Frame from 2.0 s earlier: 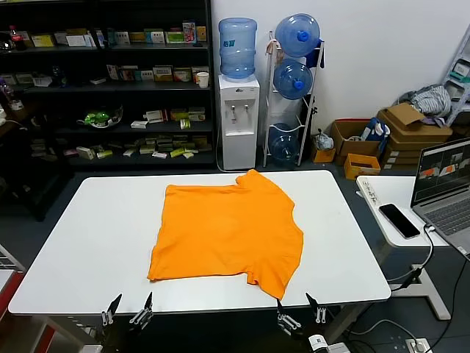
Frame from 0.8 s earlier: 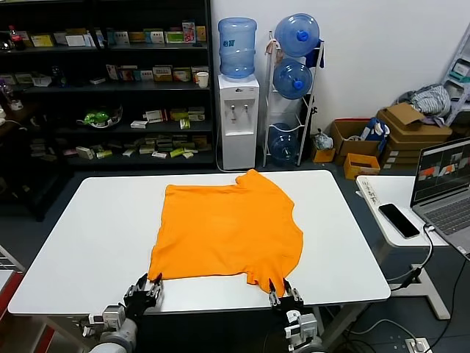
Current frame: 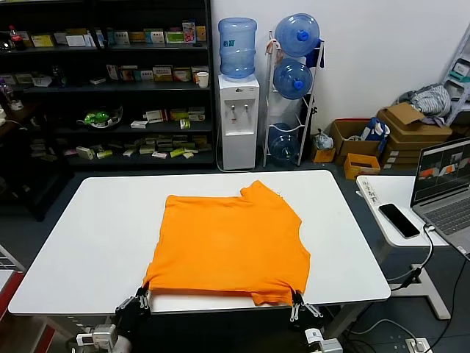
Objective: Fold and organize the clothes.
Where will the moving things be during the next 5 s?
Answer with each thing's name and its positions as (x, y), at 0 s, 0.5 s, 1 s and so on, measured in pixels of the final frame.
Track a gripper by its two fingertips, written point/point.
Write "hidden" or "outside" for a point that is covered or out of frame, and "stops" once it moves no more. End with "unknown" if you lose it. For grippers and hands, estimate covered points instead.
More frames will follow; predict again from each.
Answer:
orange T-shirt: (234, 246) (235, 238) (234, 232) (234, 232) (234, 232) (234, 232) (234, 233) (235, 243) (235, 255) stops
left gripper: (145, 286)/(148, 285) (150, 263)/(154, 262) (156, 239)/(163, 238) (145, 246)/(164, 246) (139, 263)/(164, 262) (149, 264)/(164, 264) (153, 266)/(158, 265) (144, 275)/(148, 274) (137, 283)/(145, 283) (140, 232)/(163, 232) (149, 221)/(170, 221)
right gripper: (292, 290)/(296, 290) (294, 262)/(299, 263) (285, 234)/(292, 233) (282, 233)/(300, 229) (291, 258)/(316, 254) (292, 257)/(310, 256) (300, 262)/(307, 262) (312, 273)/(316, 274) (309, 274)/(320, 272) (281, 214)/(304, 213) (262, 207)/(272, 203)

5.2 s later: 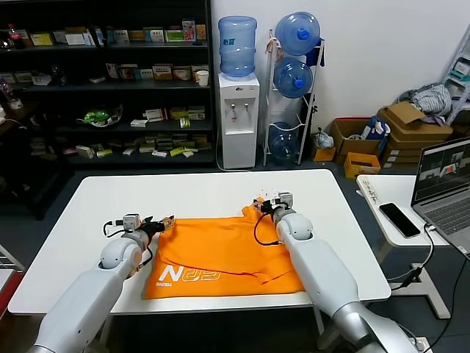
orange T-shirt: (235, 255) (234, 254) (232, 254) (231, 253) (230, 260) (232, 269) (234, 271) (234, 271) (232, 269) (201, 267) (160, 265)
left gripper: (153, 217)/(173, 216) (155, 217)/(170, 216) (157, 216)/(166, 215) (159, 216)/(162, 215) (159, 229)/(162, 228) (158, 250)/(165, 250) (151, 260)/(173, 263) (149, 268)/(170, 270) (153, 268)/(163, 268) (124, 263)/(130, 261) (95, 255)/(101, 254)
right gripper: (254, 204)/(258, 199) (258, 204)/(261, 200) (261, 204)/(264, 200) (264, 204)/(267, 201) (282, 223)/(286, 222) (291, 249)/(299, 248) (296, 254)/(320, 251) (301, 254)/(329, 252) (301, 253)/(330, 250) (297, 250)/(325, 249) (291, 249)/(319, 248)

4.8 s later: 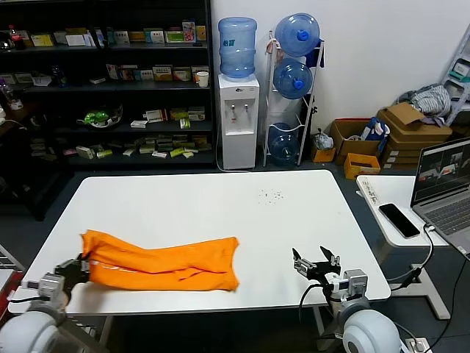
orange T-shirt: (159, 265) (161, 265) (169, 265) (173, 265) (173, 266) (173, 266) (174, 266) (175, 265) (133, 258) (82, 250) (107, 253)
left gripper: (84, 255)/(90, 254) (112, 255)/(118, 254) (152, 254)/(157, 254) (172, 250)/(182, 252) (138, 254)/(159, 256) (115, 262)/(139, 263) (125, 262)/(145, 262) (135, 260)/(142, 259) (101, 247)/(106, 245) (55, 231)/(60, 230) (97, 232)/(106, 230)
right gripper: (292, 248)/(320, 246) (289, 251)/(316, 250) (285, 253)/(312, 253) (281, 254)/(308, 253) (277, 254)/(304, 253) (276, 255)/(304, 254) (278, 256)/(305, 256) (279, 256)/(306, 256) (277, 252)/(304, 252) (274, 248)/(301, 248) (281, 242)/(308, 242)

